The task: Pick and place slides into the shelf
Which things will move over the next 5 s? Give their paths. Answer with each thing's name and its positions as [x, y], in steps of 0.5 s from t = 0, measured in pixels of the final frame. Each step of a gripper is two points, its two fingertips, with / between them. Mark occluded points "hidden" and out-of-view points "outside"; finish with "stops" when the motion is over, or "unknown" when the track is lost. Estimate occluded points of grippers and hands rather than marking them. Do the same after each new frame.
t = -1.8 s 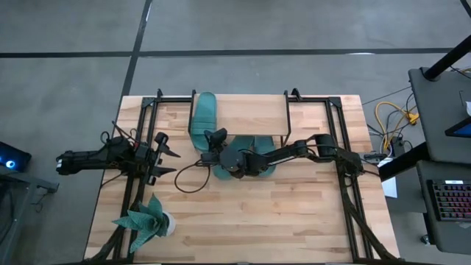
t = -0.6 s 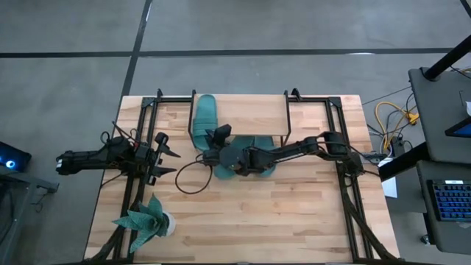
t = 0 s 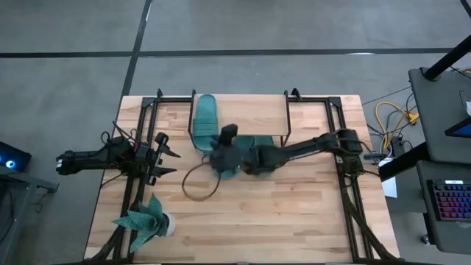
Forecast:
robot's right gripper: [212, 138]/[212, 133] [224, 134]/[225, 131] [224, 133]/[224, 133] [220, 137]/[220, 137] [218, 137]/[218, 137] [216, 137]/[216, 137] [218, 133]/[218, 133] [218, 124]/[218, 124] [218, 120]/[218, 120] [218, 118]/[218, 118] [214, 118]/[214, 118]

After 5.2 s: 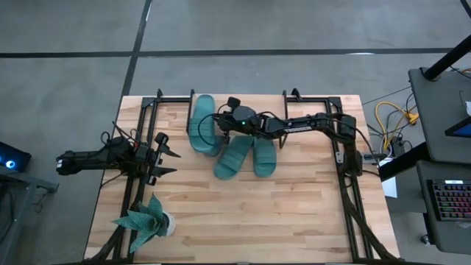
robot's right gripper: [211, 118]/[211, 118] [215, 116]/[215, 116] [221, 110]/[221, 110] [236, 129]/[236, 129] [257, 150]/[257, 150] [260, 163]/[261, 158] [261, 166]/[264, 156] [265, 176]/[266, 166] [269, 177]/[271, 168] stops

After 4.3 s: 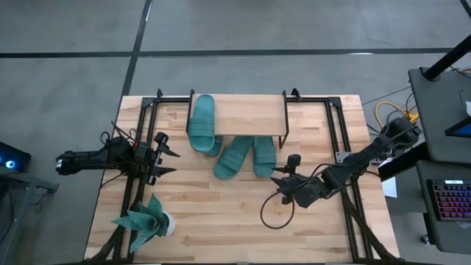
teal slide sandal: [264, 152] [264, 152] [264, 152] [264, 152] [264, 152] [264, 152] [264, 152] [264, 152] [264, 153] [263, 158] [263, 164]
robot's right gripper: [270, 177]/[271, 169] [268, 180]/[269, 173] [269, 174]/[270, 169] [269, 171]/[270, 166] [269, 165]/[270, 161] [269, 163]/[270, 158] [269, 158]/[270, 154] [268, 157]/[269, 154] [269, 156]/[269, 156] [267, 162]/[267, 161] [268, 171]/[268, 170]

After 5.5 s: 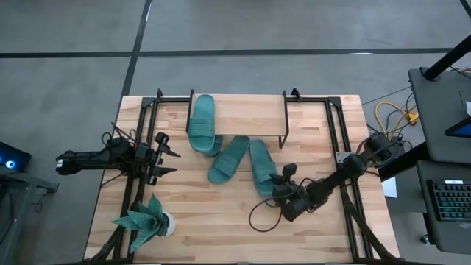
teal slide sandal: [263, 169] [261, 175] [259, 181] [259, 186] [260, 190] [261, 191] [261, 190] [261, 188] [261, 185] [261, 182] [261, 178]
robot's right gripper: [269, 176]/[269, 176] [267, 181]/[267, 181] [266, 186]/[266, 186] [266, 189]/[266, 189] [269, 191]/[269, 191] [269, 192]/[269, 192] [270, 193]/[270, 193] [270, 190]/[270, 190] [270, 189]/[270, 189] [271, 187]/[271, 187] [272, 181]/[273, 181]

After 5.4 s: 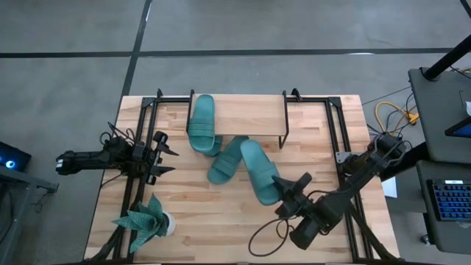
teal slide sandal: [261, 172] [258, 158] [258, 147] [254, 144] [245, 147] [233, 151] [230, 146] [225, 129] [234, 107] [248, 95] [248, 103]
robot's right gripper: [272, 177]/[272, 176] [267, 162]/[267, 162] [268, 151]/[268, 151] [262, 148]/[263, 148] [256, 145]/[256, 145] [244, 147]/[244, 147] [242, 134]/[243, 134] [241, 120]/[241, 119] [247, 99]/[247, 99] [268, 93]/[268, 93] [264, 105]/[264, 105]

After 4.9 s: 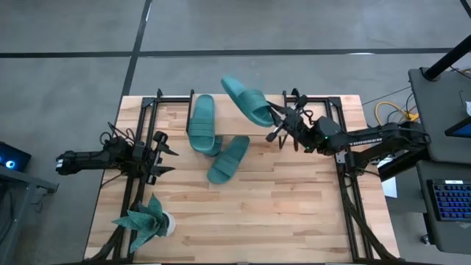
teal slide sandal: [249, 102] [244, 106] [240, 112] [235, 117] [232, 121] stops
robot's right gripper: [265, 103]/[265, 103] [259, 109]/[259, 109] [254, 114]/[254, 114] [244, 123]/[244, 123] [235, 127]/[235, 127] [236, 129]/[236, 128] [235, 128]/[235, 128] [234, 128]/[234, 128] [233, 124]/[233, 124] [234, 126]/[234, 126] [234, 128]/[234, 128]

